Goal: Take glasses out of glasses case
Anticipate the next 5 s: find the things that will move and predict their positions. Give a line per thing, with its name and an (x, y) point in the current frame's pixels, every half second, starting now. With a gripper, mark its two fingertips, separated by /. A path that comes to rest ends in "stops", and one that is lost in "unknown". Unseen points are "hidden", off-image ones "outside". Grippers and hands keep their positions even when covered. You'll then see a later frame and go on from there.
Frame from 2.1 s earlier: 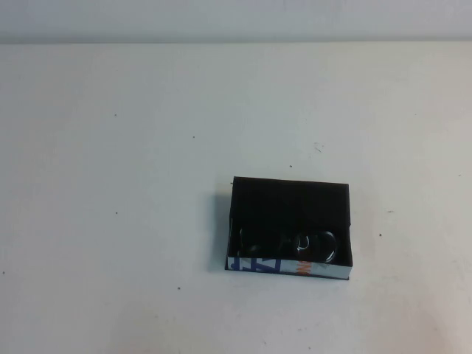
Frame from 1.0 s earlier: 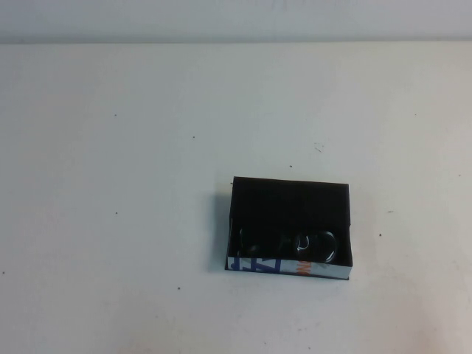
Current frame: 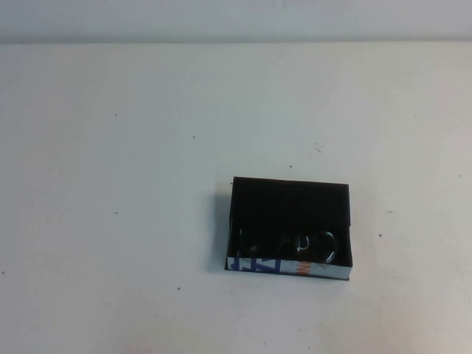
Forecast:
black-framed glasses: (288, 246) (288, 246) (288, 246) (289, 253) (289, 254) (289, 254) (288, 252) (291, 218) (333, 211) (398, 234) (435, 250)
black robot gripper: outside outside (466, 240)/(375, 191) (368, 265)/(333, 232) (308, 272)/(292, 244) (302, 273)/(287, 246) (298, 273)/(289, 252) (284, 233)/(278, 222) (318, 217)/(307, 203) (388, 232)/(369, 208) (432, 240)/(409, 210)

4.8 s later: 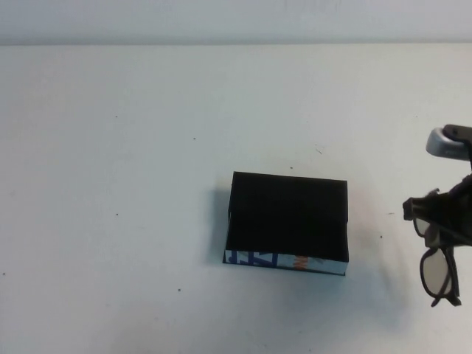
black-framed glasses: (437, 248) (434, 253) (431, 259) stops
black robot gripper: (430, 240)/(406, 210) (435, 239)/(414, 209) (440, 237)/(421, 209) outside outside outside outside outside outside outside outside

